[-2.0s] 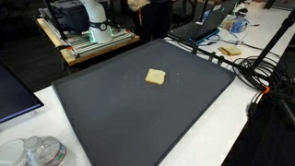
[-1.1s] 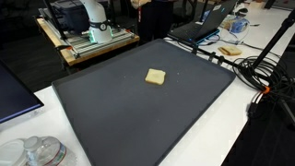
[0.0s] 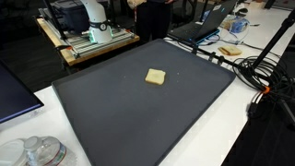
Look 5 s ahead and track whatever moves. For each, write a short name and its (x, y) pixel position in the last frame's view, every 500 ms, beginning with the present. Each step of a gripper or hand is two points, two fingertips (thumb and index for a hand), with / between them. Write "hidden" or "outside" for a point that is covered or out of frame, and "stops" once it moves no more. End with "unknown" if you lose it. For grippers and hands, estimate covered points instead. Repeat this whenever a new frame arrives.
hand on the right: (168, 1)/(166, 3) outside outside outside outside outside outside (173, 14)/(175, 17) (173, 10)/(174, 12) (173, 8)/(174, 11) (175, 9)/(176, 12)
gripper: outside outside outside outside outside outside outside outside outside (163, 1)/(164, 0) (164, 1)/(165, 0)

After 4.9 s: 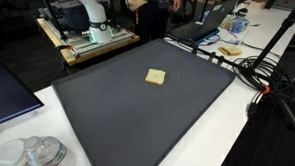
small black block: (164, 5) (171, 16) (175, 35) (177, 46) (178, 53) (177, 57) (177, 64) (177, 68) (176, 75) (166, 79) (158, 82)
gripper: (164, 0)/outside (172, 13)/(173, 11) (178, 32)/(181, 31) (183, 42)/(186, 42) (178, 51)/(181, 51) (177, 53)/(181, 54) (177, 60)/(180, 62) (177, 65)/(180, 66) (176, 72)/(180, 72) (164, 77)/(168, 77) (152, 81)/(156, 79)

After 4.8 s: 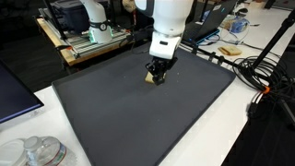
small black block: (159, 81) (156, 83) (153, 85) (149, 80) (146, 71) (145, 62) (138, 62) (129, 64) (120, 61) (139, 40) (157, 43)
gripper: (156, 79)/(160, 77) (150, 86)/(153, 83) (149, 85)/(152, 82) (145, 79)/(148, 76) (142, 70)/(145, 67) (142, 60)/(145, 59) (141, 57)/(145, 56) (127, 61)/(131, 60) (114, 60)/(118, 60) (141, 33)/(144, 33) (156, 41)/(158, 40)

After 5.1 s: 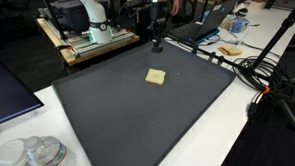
small black block: (157, 49) (160, 61) (160, 64) (158, 67) (156, 71) (157, 73) (157, 76) stops
gripper: (156, 47)/(159, 46) (159, 60)/(161, 58) (160, 62)/(162, 60) (156, 67)/(158, 65) (155, 70)/(158, 68) (156, 71)/(158, 70) (156, 75)/(158, 73) stops

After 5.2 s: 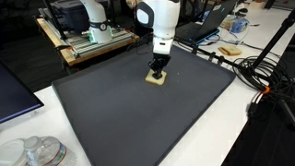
slice of white bread: (156, 77) (156, 77) (156, 77) (156, 77) (156, 77) (155, 74) (153, 70) stops
small black block: (157, 76) (157, 76) (157, 76) (157, 76) (157, 75) (156, 72) (155, 66) (156, 61) (158, 55) (163, 51) (167, 54)
gripper: (156, 75)/(159, 73) (156, 75)/(159, 73) (156, 75)/(159, 73) (156, 75)/(159, 74) (156, 75)/(159, 74) (155, 71)/(157, 70) (154, 64)/(156, 63) (153, 58)/(156, 58) (156, 54)/(159, 54) (163, 47)/(166, 48) (168, 51)/(171, 52)

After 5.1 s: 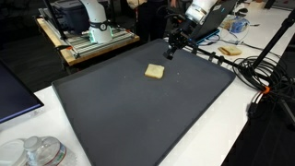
small black block: (168, 56) (167, 61) (167, 65) (168, 67) (171, 71) (165, 73) (158, 75) (154, 78) (150, 79) (149, 76) (149, 74)
hand on the right: (171, 5)/(174, 7) (171, 9)/(173, 12) (172, 12)/(172, 16) (172, 12)/(173, 15) (171, 12)/(172, 15) outside outside outside (172, 9)/(173, 12) (171, 11)/(171, 14) (171, 11)/(171, 14)
gripper: (169, 53)/(171, 54) (167, 59)/(170, 60) (167, 62)/(169, 64) (169, 63)/(171, 65) (170, 68)/(173, 70) (165, 74)/(168, 75) (157, 74)/(160, 74) (152, 76)/(155, 75) (147, 77)/(150, 75) (146, 74)/(149, 73) (146, 72)/(149, 70)

